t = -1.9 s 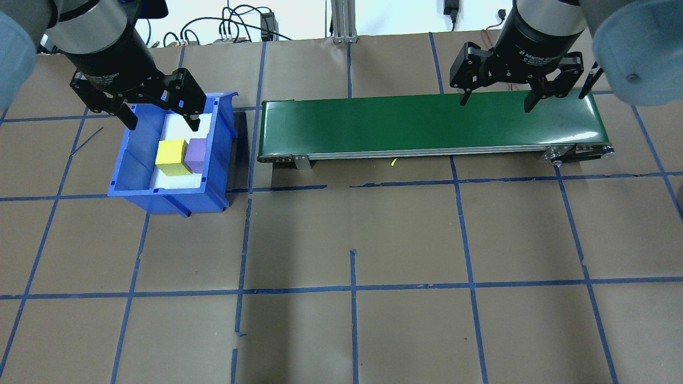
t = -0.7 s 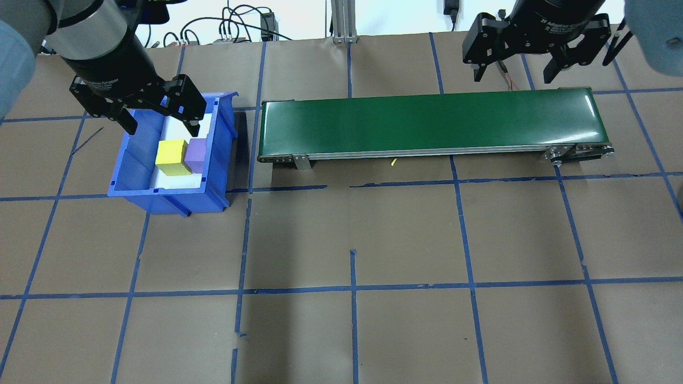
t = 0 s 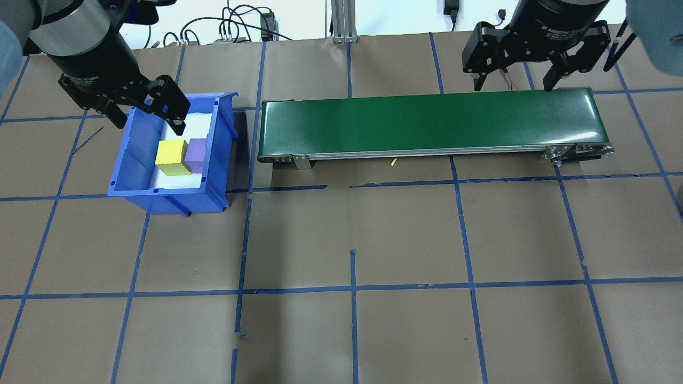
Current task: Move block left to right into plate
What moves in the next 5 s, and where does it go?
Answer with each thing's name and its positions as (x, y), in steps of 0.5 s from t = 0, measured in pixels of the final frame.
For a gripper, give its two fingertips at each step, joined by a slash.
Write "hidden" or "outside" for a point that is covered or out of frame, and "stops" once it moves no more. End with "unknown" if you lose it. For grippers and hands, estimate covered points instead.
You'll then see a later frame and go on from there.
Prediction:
yellow block: (173, 157) (173, 157) (173, 157) (173, 157) (173, 157) (173, 157) (172, 154) (165, 143) (157, 126) (180, 112) (234, 115)
robot's left gripper: (124, 123)/(179, 130) (113, 111)/(153, 127) (127, 108)/(151, 133) (148, 116)/(160, 145) (162, 127)/(166, 158) (170, 139)/(173, 166) (174, 155)/(175, 161) (162, 137)/(163, 143) (150, 122)/(155, 126) (175, 104)/(183, 107) (234, 108)/(243, 108)

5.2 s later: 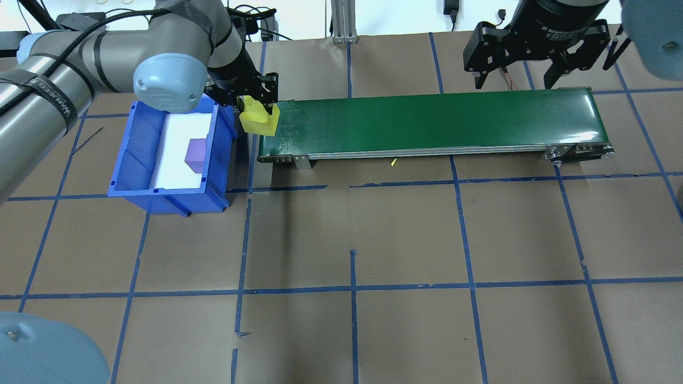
yellow block: (258, 116) (277, 119) (288, 120) (296, 121) (308, 121) (322, 121) (335, 120) (349, 119) (363, 119) (377, 118) (390, 118)
purple block: (197, 155) (197, 155) (197, 155) (197, 155) (197, 155) (197, 155) (197, 155) (197, 155) (197, 155) (197, 155) (191, 137)
robot's left gripper: (253, 112)/(263, 112) (271, 117)/(288, 114) (265, 117)/(304, 110) (265, 113)/(304, 107) (232, 103)/(274, 100) (177, 108)/(213, 120) (161, 119)/(180, 145) (177, 129)/(184, 159) (195, 134)/(195, 164) (203, 148)/(203, 162) (192, 135)/(193, 143)

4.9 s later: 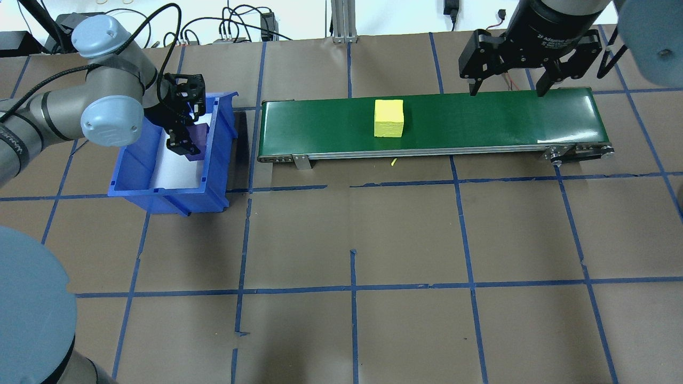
yellow block: (388, 118) (403, 117) (418, 117) (431, 116) (445, 115) (460, 115) (474, 114) (489, 113) (503, 113) (518, 112) (530, 112)
purple block: (193, 142) (180, 113) (206, 114) (259, 120) (283, 125) (289, 123) (305, 122) (322, 121) (336, 121) (349, 120) (364, 119)
robot's left gripper: (196, 139)/(196, 147) (170, 110)/(177, 117) (198, 109)/(208, 111) (257, 121)/(267, 121) (272, 125)/(296, 123) (267, 120)/(305, 118) (249, 105)/(290, 104) (175, 113)/(224, 113) (127, 138)/(184, 137) (154, 130)/(210, 131) (154, 132)/(211, 133)
robot's right gripper: (473, 91)/(536, 92) (510, 79)/(571, 74) (628, 73)/outside (654, 76)/outside (621, 96)/(678, 103) (602, 80)/(650, 85) (555, 75)/(596, 78) (525, 82)/(562, 87) (511, 93)/(545, 100) (507, 96)/(541, 105) (511, 105)/(532, 110)

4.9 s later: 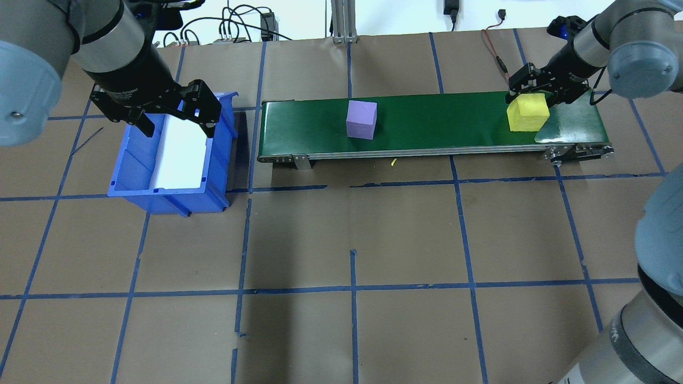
yellow block: (528, 112) (543, 115) (604, 114) (681, 158) hidden hidden hidden hidden hidden hidden hidden
purple block: (362, 119) (376, 119) (390, 118) (405, 117) (419, 116) (433, 116) (447, 115) (461, 115) (475, 114) (489, 113) (503, 113)
robot's right gripper: (510, 103)/(534, 109) (532, 114)/(540, 115) (593, 113)/(601, 113) outside outside outside outside outside outside (629, 112)/(672, 108) (539, 91)/(579, 99)

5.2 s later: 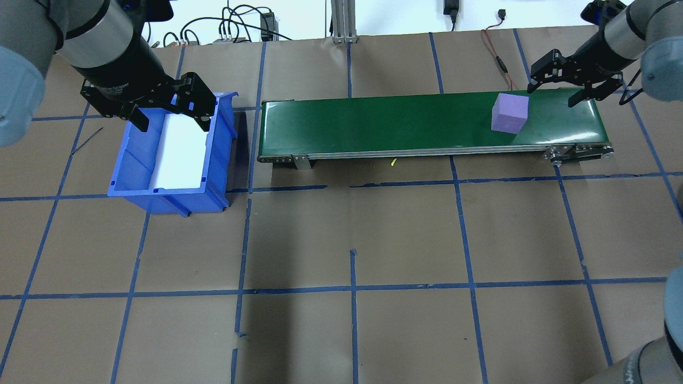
purple block: (509, 113) (523, 112) (533, 113) (559, 110) (652, 130) hidden hidden hidden hidden hidden hidden
robot's right gripper: (530, 91)/(568, 103) (519, 95)/(554, 110) (513, 110)/(535, 118) (535, 112)/(553, 116) (632, 133)/(652, 133) outside outside outside outside outside (579, 45)/(650, 43)

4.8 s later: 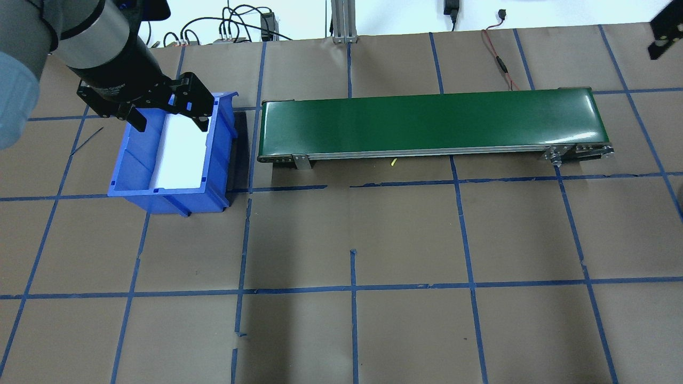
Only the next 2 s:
robot's right gripper: (654, 55)/outside (496, 54)/(564, 56) (460, 81)/(525, 83) (459, 101)/(523, 102) (458, 106)/(522, 107)

